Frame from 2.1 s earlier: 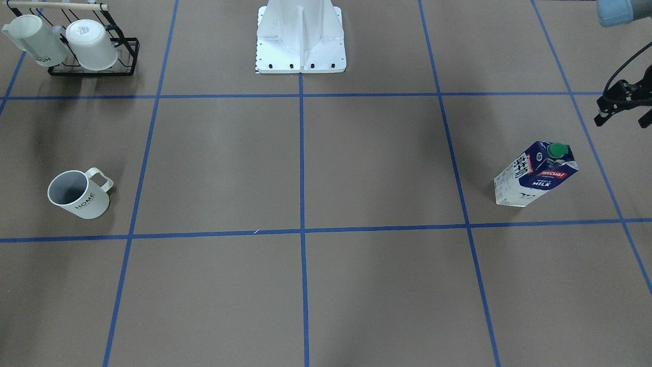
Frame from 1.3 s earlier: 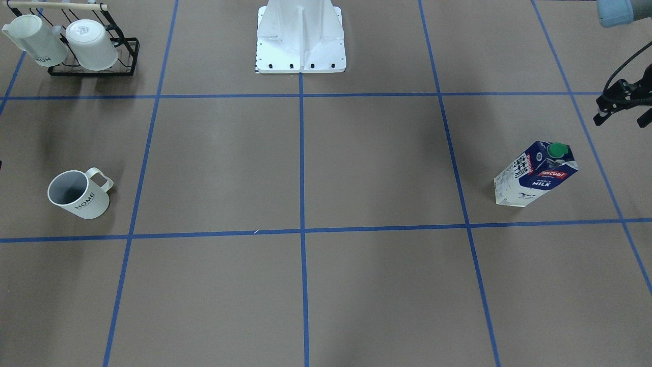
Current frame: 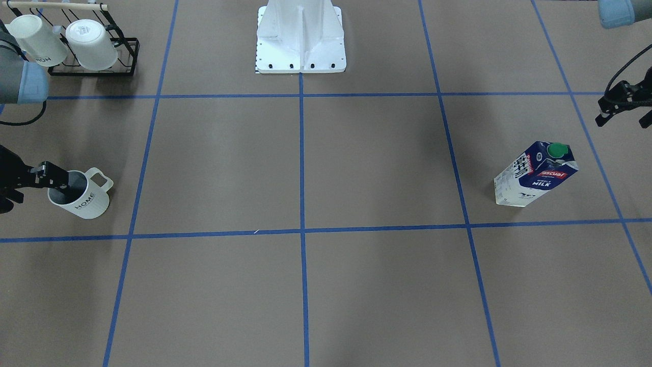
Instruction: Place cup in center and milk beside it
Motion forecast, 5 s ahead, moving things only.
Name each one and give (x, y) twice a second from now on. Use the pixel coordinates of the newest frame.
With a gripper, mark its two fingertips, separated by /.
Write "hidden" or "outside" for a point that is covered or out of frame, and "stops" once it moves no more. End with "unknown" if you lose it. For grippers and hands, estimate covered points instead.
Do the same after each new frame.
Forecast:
white mug with lettering: (80, 194) (80, 194) (86, 196) (154, 195) (222, 195) (289, 195) (297, 202) (300, 209) (300, 211) stops
robot's left gripper: (640, 126)/(599, 124) (640, 126)/(599, 124) (639, 126)/(599, 124) (639, 126)/(599, 124) (640, 126)/(599, 124) (640, 126)/(600, 124) (640, 125)/(599, 123) (640, 123)/(600, 121) (640, 122)/(599, 120) (636, 129)/(594, 125) (612, 143)/(570, 140)
robot's right gripper: (69, 193)/(27, 201) (72, 196)/(39, 202) (63, 200)/(61, 200) (114, 198)/(112, 199) (228, 198)/(226, 198) (275, 198)/(273, 199) (282, 207)/(280, 207) (285, 215)/(283, 215) (290, 217)/(281, 219) (304, 212)/(268, 222) (155, 211)/(110, 220)

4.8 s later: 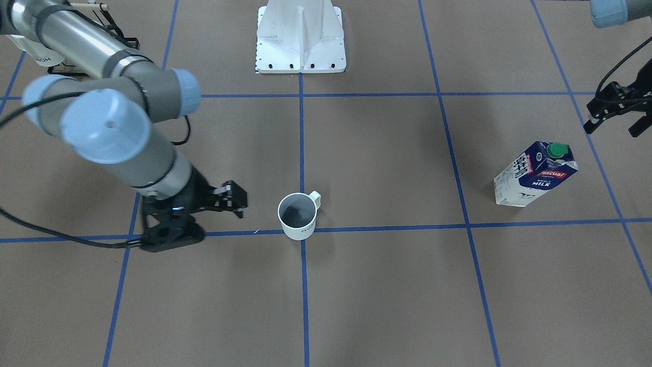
blue and white milk carton: (535, 174) (535, 174) (535, 174) (535, 174) (535, 174) (535, 174) (522, 178) (504, 184) (485, 190) (420, 213) (347, 239)
robot's left gripper: (629, 135)/(587, 132) (593, 153)/(552, 151) (586, 157)/(546, 155) (579, 161)/(538, 158) (577, 165)/(537, 162) (567, 167)/(528, 164) (563, 168)/(527, 165) (553, 167)/(526, 165) (516, 176)/(488, 176) (407, 214)/(378, 218) (363, 230)/(334, 235)
robot's right gripper: (241, 215)/(198, 225) (51, 200)/(3, 209) outside outside outside outside outside outside outside outside outside

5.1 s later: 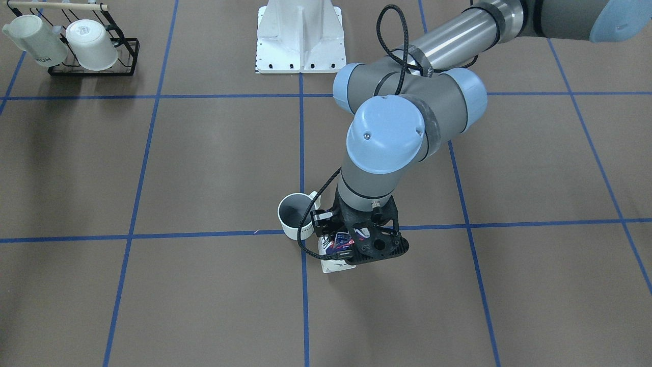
robot's left gripper: (361, 230)/(332, 235) (357, 231)/(327, 236) (364, 225)/(319, 231) (422, 195)/(379, 199) (526, 153)/(485, 154) (615, 137)/(571, 133) (645, 131)/(601, 127) (643, 131)/(601, 131) (642, 135)/(601, 137) stops

